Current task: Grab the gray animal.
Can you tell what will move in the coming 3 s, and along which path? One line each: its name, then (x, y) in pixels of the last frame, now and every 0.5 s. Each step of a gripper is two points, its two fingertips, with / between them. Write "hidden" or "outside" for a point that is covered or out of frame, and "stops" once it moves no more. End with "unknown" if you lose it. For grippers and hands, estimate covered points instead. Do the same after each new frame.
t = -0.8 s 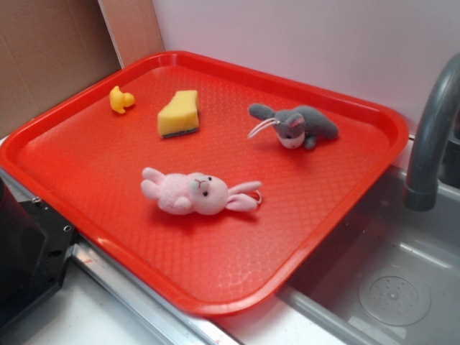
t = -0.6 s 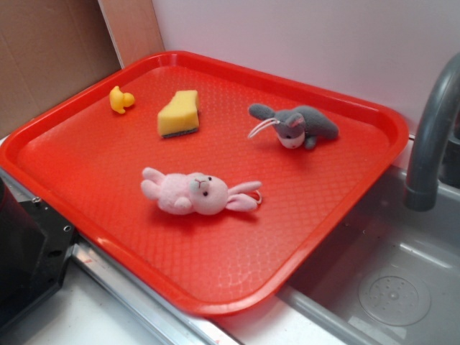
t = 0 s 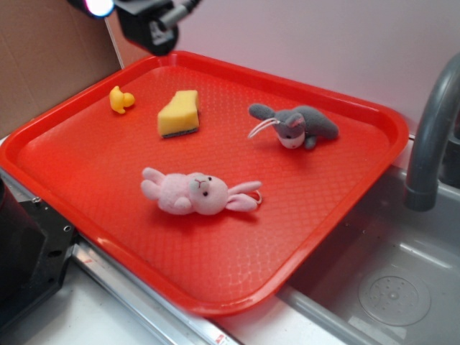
gray plush animal: (297, 125) (297, 125) (297, 125) (300, 126) (298, 133) (297, 129) (213, 71)
robot's right gripper: (113, 18)/(162, 42) (183, 38)/(232, 56) (197, 59)/(247, 76) (253, 112)/(311, 124) (271, 136)/(326, 145) (285, 140)/(322, 148) (213, 84)/(243, 93)

